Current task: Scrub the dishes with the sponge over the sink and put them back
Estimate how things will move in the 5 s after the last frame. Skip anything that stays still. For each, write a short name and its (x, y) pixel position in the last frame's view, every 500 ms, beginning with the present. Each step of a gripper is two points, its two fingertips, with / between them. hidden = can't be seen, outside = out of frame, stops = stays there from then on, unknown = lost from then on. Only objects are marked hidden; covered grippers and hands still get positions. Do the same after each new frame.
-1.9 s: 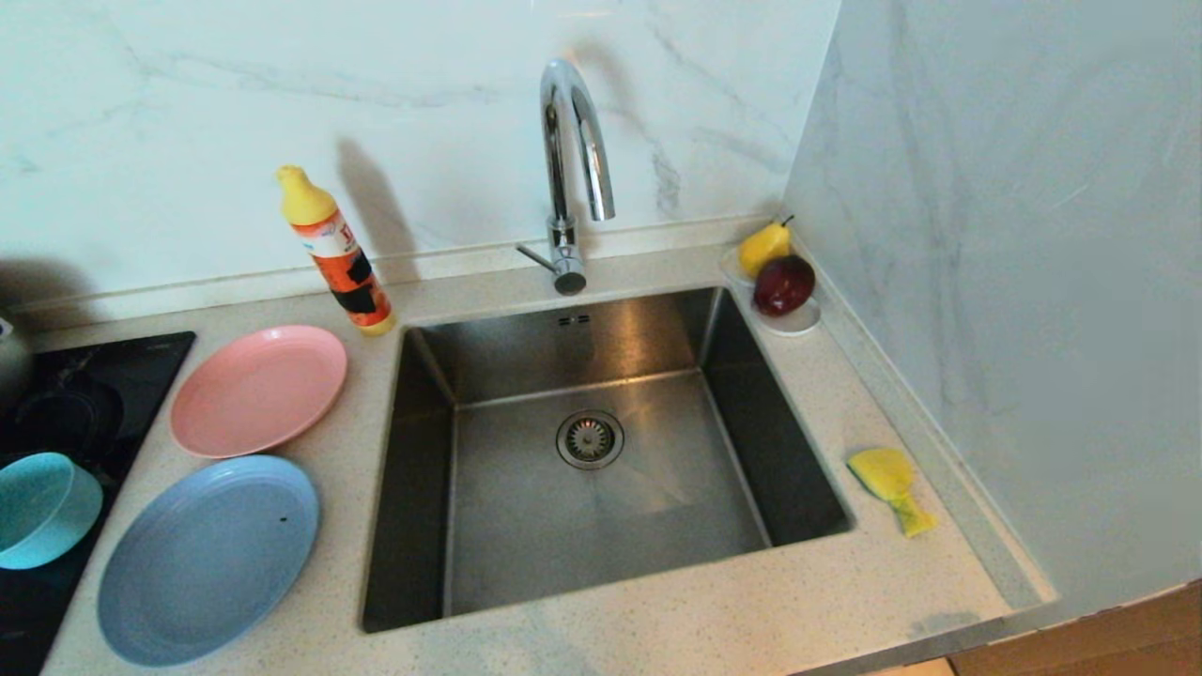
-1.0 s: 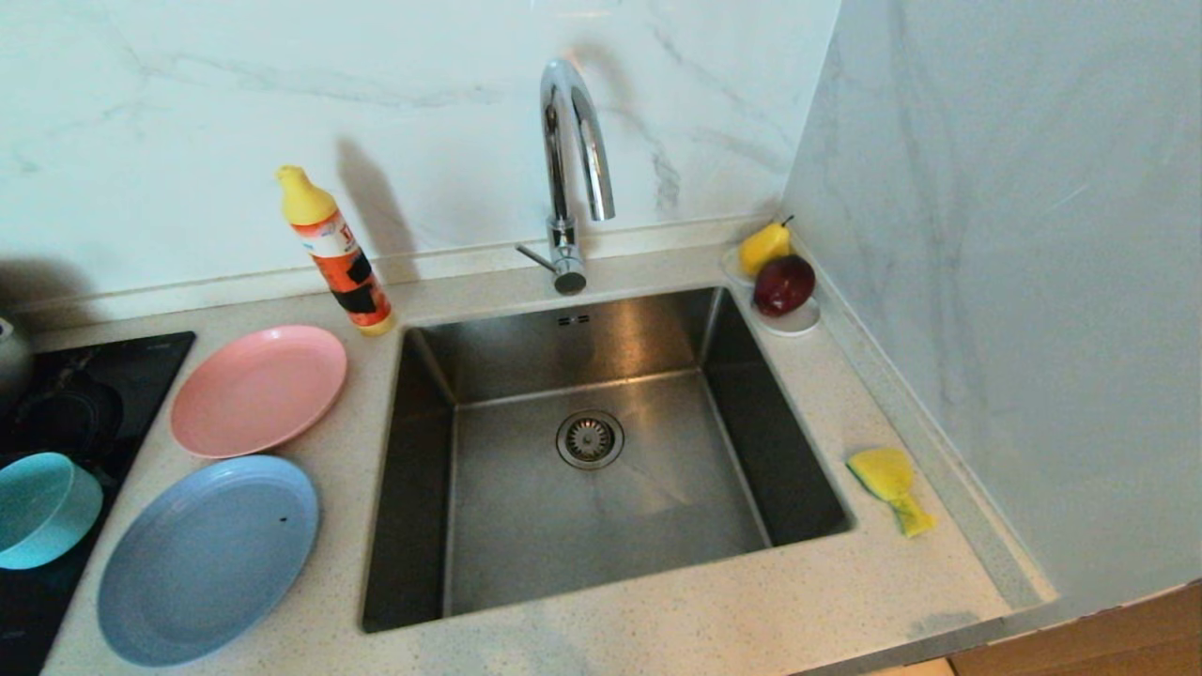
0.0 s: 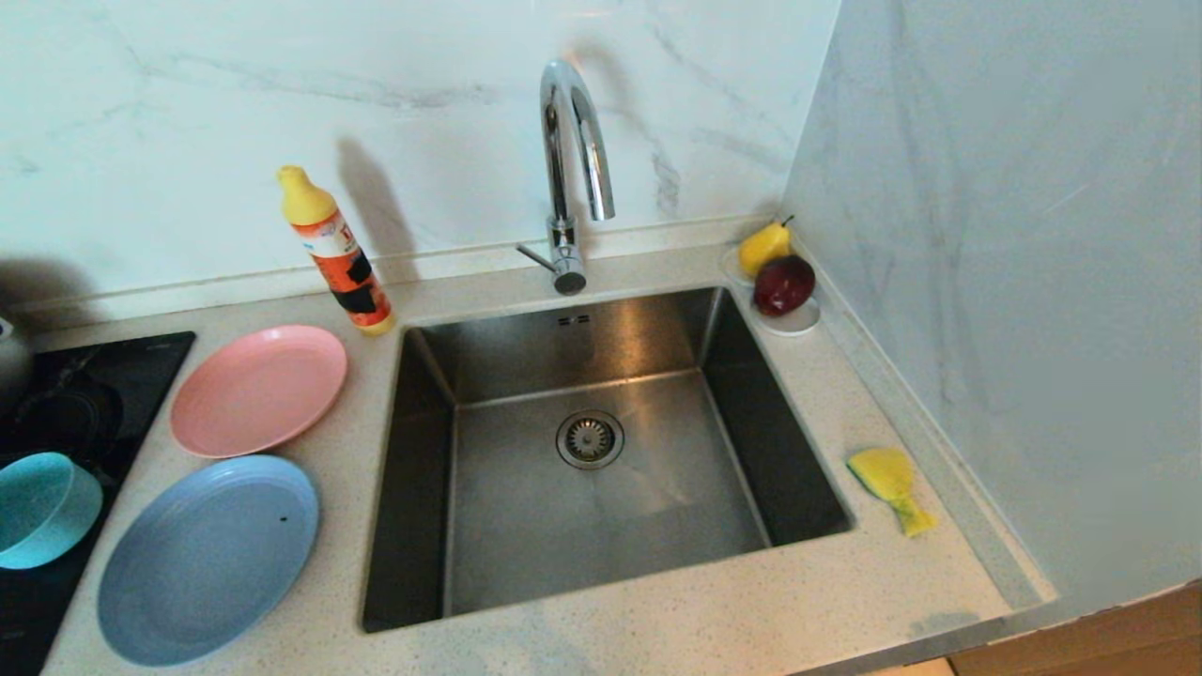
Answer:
robot's left gripper: outside (123, 419)/(125, 419) (232, 383)/(255, 379) (244, 385)/(316, 373) (258, 370)/(342, 354) (281, 345)/(364, 329) (296, 324)/(376, 307) (308, 302)/(385, 287) (315, 296)/(390, 281) (317, 292)/(391, 277) (325, 289)/(385, 277)

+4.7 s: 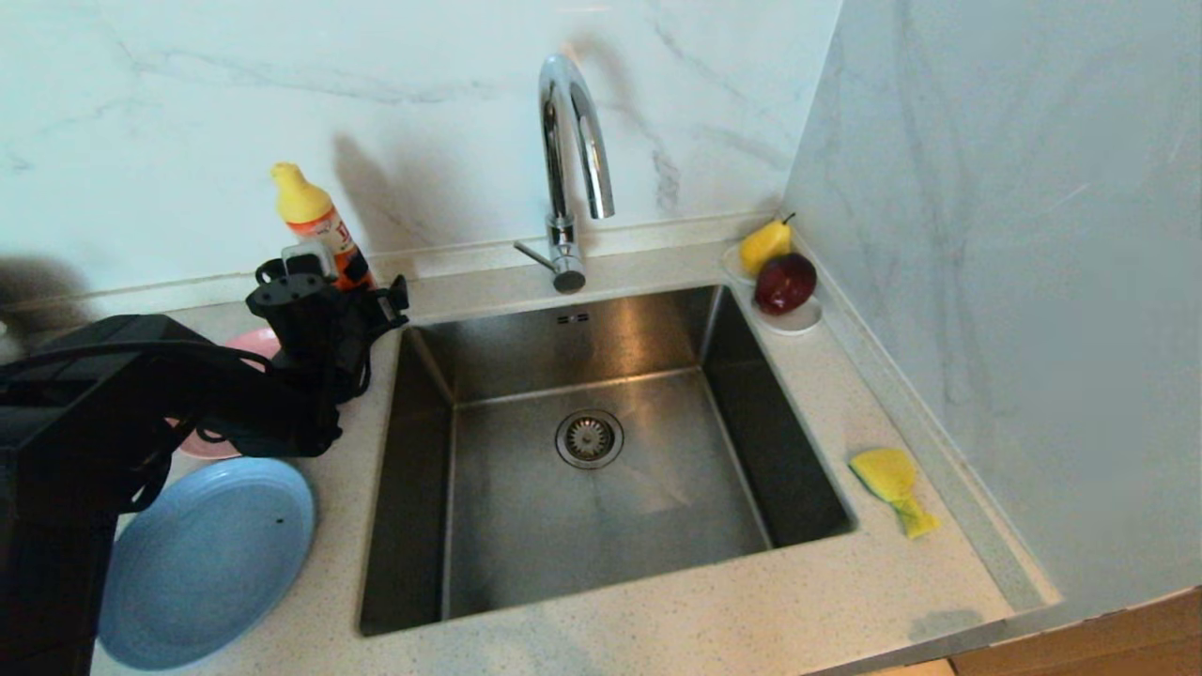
orange and yellow dish soap bottle: (338, 255) (336, 254) (310, 234) (282, 213) (238, 176) (103, 108) (25, 120) (64, 89) (205, 54) (403, 38) (583, 38)
robot's left gripper: (318, 293)/(392, 278) (333, 285)/(375, 276) (335, 282)/(370, 275) (311, 267)/(349, 258) (258, 231)/(304, 221) (130, 166)/(196, 152) outside/(63, 83) (46, 60)/(128, 76) outside outside/(502, 7) outside/(662, 9)

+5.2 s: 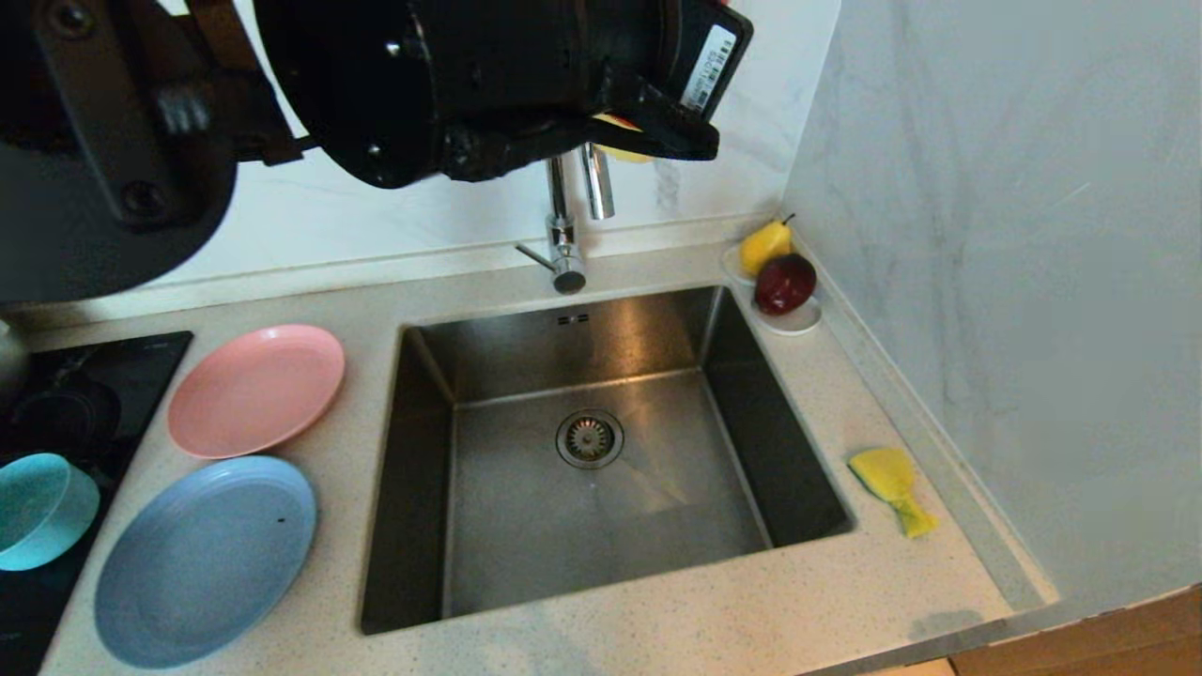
orange and yellow dish soap bottle: (655, 38) (783, 107) (860, 222) (842, 342) (825, 410) (813, 449) (806, 469) (799, 479) (792, 490) stops
robot's left gripper: (644, 1)/(716, 44) (706, 146)/(764, 192) (733, 258)/(779, 306) (736, 339)/(771, 389) (722, 396)/(747, 446) (720, 431)/(738, 480) (719, 442)/(733, 488) (724, 452)/(734, 496) (713, 463)/(718, 507) (723, 467)/(725, 511) (728, 463)/(729, 506)

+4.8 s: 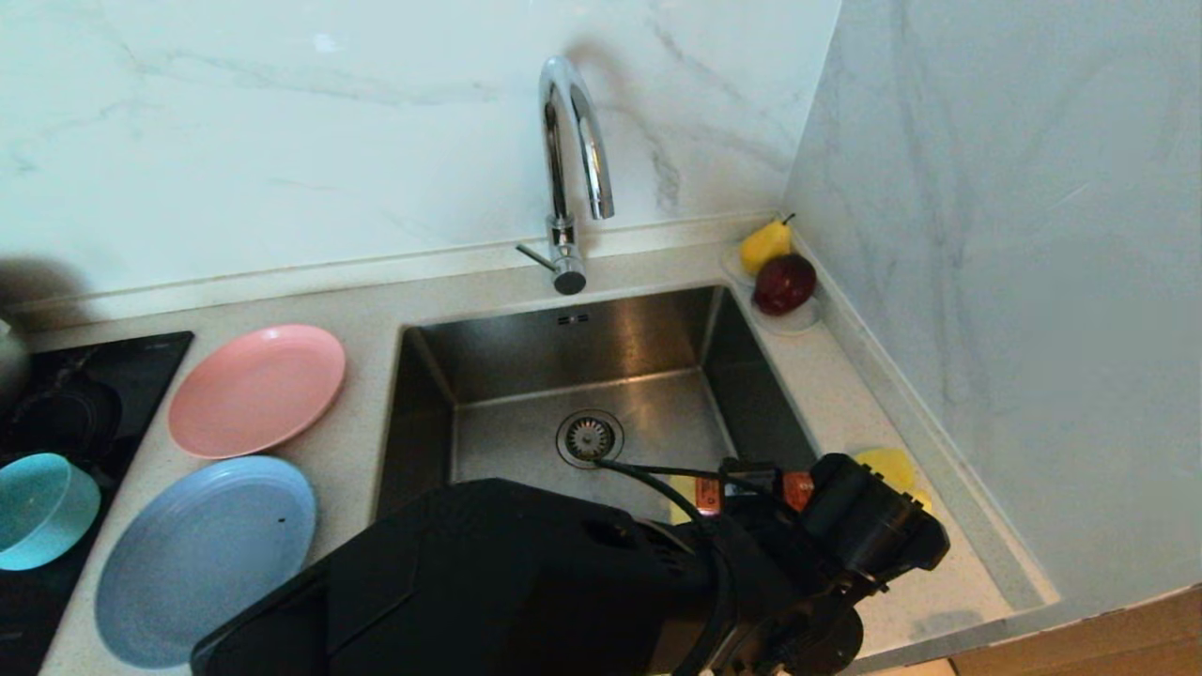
orange and yellow dish soap bottle: (798, 494) (799, 488) (800, 482) (789, 474) (775, 466) (775, 458) (777, 452) (780, 453) (782, 456) stops
robot's left gripper: (727, 462)/(729, 504) (719, 464)/(719, 505) (728, 446)/(731, 487) (704, 431)/(707, 470) (704, 432)/(707, 470) (709, 427)/(710, 466) (720, 412)/(719, 451) (722, 422)/(719, 460) (723, 424)/(722, 462) stops

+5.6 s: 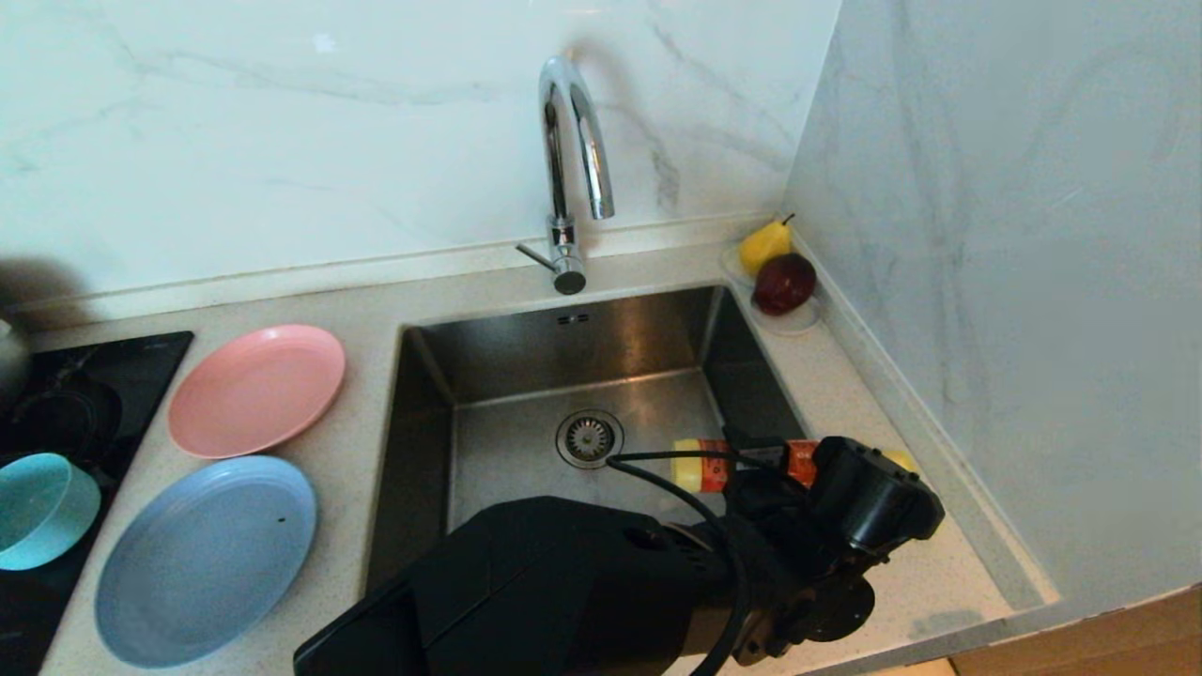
orange and yellow dish soap bottle: (791, 466) (788, 468) (786, 470) (789, 464) (787, 474) (789, 479) (789, 482) (794, 472) (802, 451) (823, 401) (865, 310)
robot's left gripper: (726, 429)/(724, 467) (727, 423)/(727, 461) (724, 431)/(723, 469) (725, 429)/(725, 467) (724, 437)/(723, 476) (724, 442)/(723, 480) (723, 446)/(722, 484) (727, 435)/(729, 474) (729, 425)/(738, 463) (729, 398)/(749, 437) (752, 337)/(791, 373)

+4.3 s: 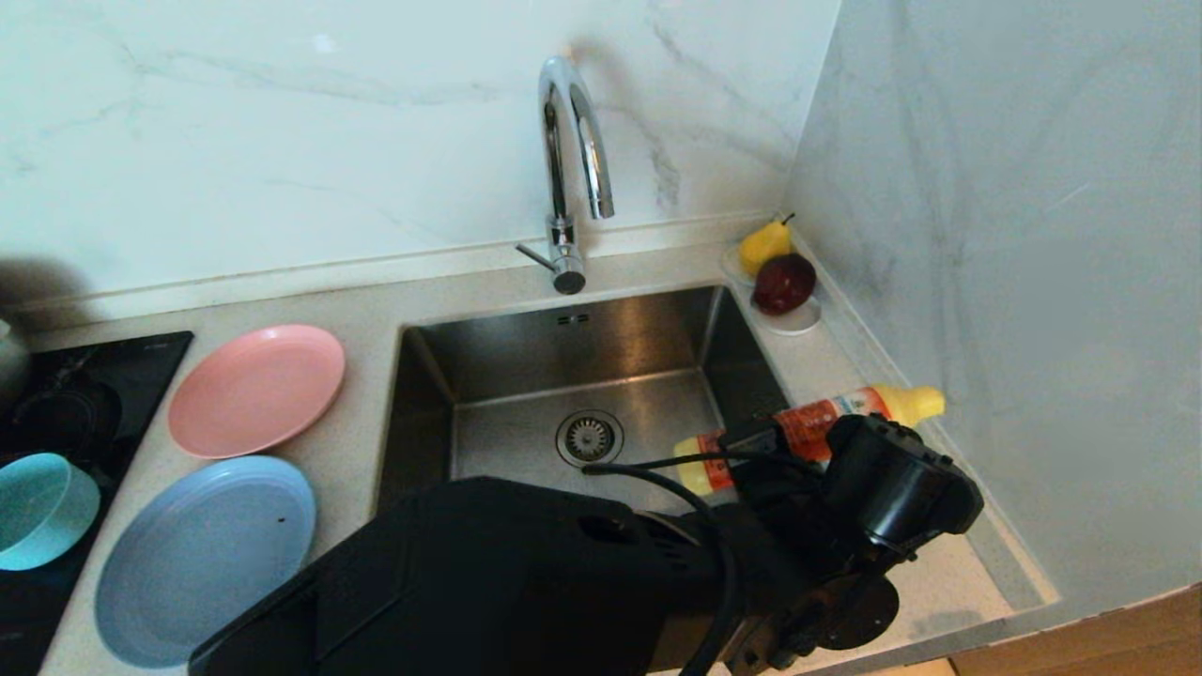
orange and yellow dish soap bottle: (809, 434) (838, 363) (898, 246) (808, 126) (679, 31) (429, 16) (220, 35) (212, 95) (230, 154) (319, 208) (345, 232)
robot's left gripper: (728, 413)/(742, 451) (738, 366)/(767, 405) (780, 284)/(828, 320) (765, 168)/(832, 194) outside/(732, 0) outside outside (152, 161)/(222, 150) (241, 230)/(293, 217) (308, 267)/(350, 255) (335, 279)/(372, 267)

